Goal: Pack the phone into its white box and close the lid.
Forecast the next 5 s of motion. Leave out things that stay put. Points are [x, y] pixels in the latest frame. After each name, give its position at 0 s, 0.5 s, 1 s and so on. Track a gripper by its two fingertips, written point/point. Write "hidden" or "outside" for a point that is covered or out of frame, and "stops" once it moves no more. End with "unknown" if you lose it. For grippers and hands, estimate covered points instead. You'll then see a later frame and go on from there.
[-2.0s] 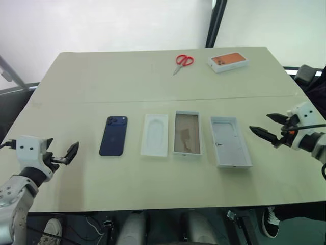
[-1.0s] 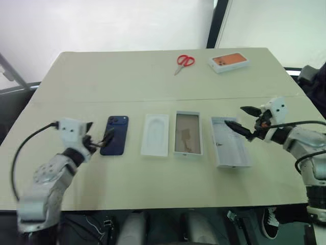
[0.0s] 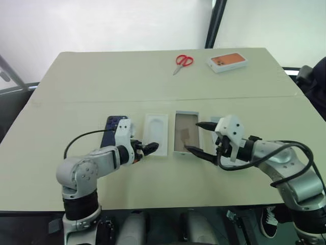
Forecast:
white insert tray: [155, 135] [163, 130] [170, 125] [178, 124] [185, 129] stops
left gripper: [152, 143]/[159, 145] [158, 139]/[159, 141] [162, 132]/[163, 134] [168, 129]/[169, 131] [176, 131]/[177, 132] [178, 123]/[177, 125] [157, 126]/[159, 133] [142, 136]/[150, 150] [130, 144]/[143, 162] [121, 141]/[126, 154] [111, 138]/[109, 145]
right gripper: [196, 124]/[184, 146] [199, 122]/[187, 144] [205, 119]/[192, 140] [208, 117]/[195, 138] [208, 118]/[195, 138] [205, 120]/[193, 140] [199, 125]/[192, 135] [192, 126]/[189, 132] [189, 129]/[188, 131] [173, 132]/[172, 134] [158, 135]/[157, 137]

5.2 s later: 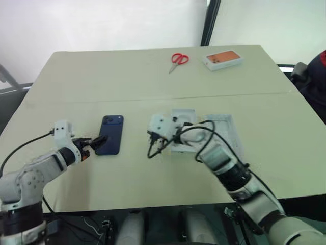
dark blue phone: [111, 135] [117, 134] [125, 134] [131, 134] [133, 133] [133, 134] [133, 133] [131, 133] [127, 132] stops
left gripper: [107, 137]/[102, 141] [113, 132]/[105, 138] [120, 131]/[113, 137] [127, 131]/[120, 136] [131, 131]/[122, 137] [131, 131]/[123, 137] [134, 131]/[125, 137] [140, 132]/[129, 137] [143, 130]/[132, 137] [137, 130]/[128, 136] [131, 131]/[125, 135]
right gripper: [151, 137]/[150, 139] [141, 140]/[140, 142] [137, 140]/[137, 142] [138, 138]/[138, 140] [143, 135]/[142, 137] [144, 137]/[143, 139] [143, 137]/[142, 139] [143, 138]/[142, 140] [137, 141]/[137, 143] [137, 141]/[136, 143] [146, 138]/[145, 140]

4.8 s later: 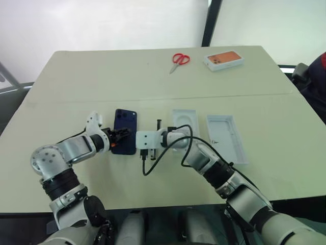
dark blue phone: [124, 132] [127, 135] [130, 131] [134, 134] [135, 134] [133, 135] [133, 135] [133, 135] [132, 135] [131, 135] [130, 132]
left gripper: [131, 131]/[125, 136] [130, 130]/[125, 134] [129, 127]/[124, 132] [128, 127]/[123, 133] [129, 132]/[125, 136] [132, 137]/[125, 140] [137, 141]/[127, 143] [139, 141]/[129, 144] [135, 138]/[126, 145] [134, 135]/[125, 145] [138, 133]/[127, 144]
right gripper: [138, 141]/[137, 143] [158, 134]/[158, 136] [161, 134]/[160, 136] [161, 133]/[160, 135] [156, 134]/[156, 136] [150, 135]/[149, 137] [144, 136]/[144, 138] [151, 138]/[151, 140] [151, 139]/[151, 141] [146, 140]/[146, 142] [143, 140]/[142, 142]

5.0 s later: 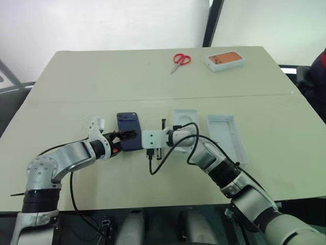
dark blue phone: [130, 132] [128, 132] [128, 132] [135, 126] [161, 113] [182, 116] [190, 126] [190, 128] stops
left gripper: [138, 133]/[127, 144] [133, 136]/[125, 144] [128, 139]/[126, 141] [132, 134]/[130, 136] [156, 122]/[155, 125] [178, 124]/[177, 127] [186, 133]/[184, 135] [180, 135]/[179, 137] [162, 133]/[164, 137] [148, 128]/[162, 138] [159, 130]/[172, 141]
right gripper: [143, 140]/[142, 142] [141, 141]/[140, 143] [141, 141]/[140, 143] [156, 134]/[155, 136] [186, 131]/[185, 132] [195, 142]/[192, 155] [201, 142]/[198, 155] [203, 133]/[200, 146] [203, 125]/[200, 135] [198, 128]/[197, 129] [207, 131]/[206, 132]

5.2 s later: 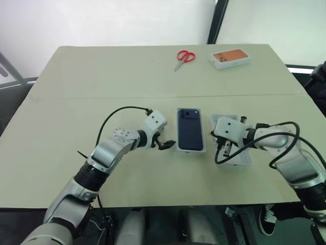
dark blue phone: [191, 130] [191, 130] [192, 131] [196, 136] [200, 143] [201, 143] [200, 144] [199, 144] [199, 144] [197, 144] [196, 143]
white box base: [191, 131] [191, 131] [192, 132] [197, 138] [201, 144] [201, 144] [201, 145] [200, 145] [199, 145] [197, 145] [197, 144]
white box lid with blue phone picture: [231, 140] [231, 140] [232, 141] [235, 140] [237, 140] [237, 140] [237, 140] [238, 140] [237, 136] [207, 112] [173, 120]
left gripper: [164, 130]/[176, 142] [169, 133]/[172, 137] [176, 136]/[177, 138] [182, 143]/[183, 145] [187, 151]/[188, 152] [187, 152]/[188, 153] [183, 151]/[184, 152] [175, 151]/[175, 153] [173, 153]/[174, 155] [163, 143]/[164, 144] [151, 131]/[152, 132]
right gripper: [211, 132]/[210, 134] [206, 131]/[206, 133] [206, 135]/[205, 136] [211, 141]/[211, 142] [216, 146]/[216, 147] [217, 146]/[217, 147] [222, 142]/[219, 147] [229, 134]/[223, 148] [227, 141]/[225, 147] [202, 123]/[202, 125] [166, 125]/[168, 127]

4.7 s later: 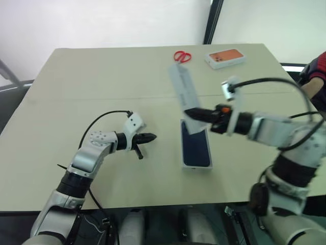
white box lid with blue phone picture: [187, 99] [170, 129] [183, 135] [191, 140] [187, 140] [198, 141] [202, 142] [202, 142] [202, 142] [202, 144] [202, 146]
left gripper: [156, 135]/[157, 137] [154, 129]/[155, 131] [176, 130]/[177, 132] [193, 135]/[194, 137] [165, 136]/[166, 137] [179, 144]/[179, 145] [183, 146]/[183, 148] [184, 144]/[185, 145] [185, 143]/[186, 145] [185, 145]/[186, 146] [185, 148]/[186, 149]
right gripper: [184, 111]/[186, 113] [164, 127]/[167, 130] [186, 116]/[189, 124] [223, 114]/[209, 127] [218, 125]/[214, 129] [211, 132]/[210, 134] [219, 131]/[218, 133] [219, 137]/[218, 139] [219, 140]/[218, 142] [220, 142]/[219, 144] [220, 146]/[219, 148]

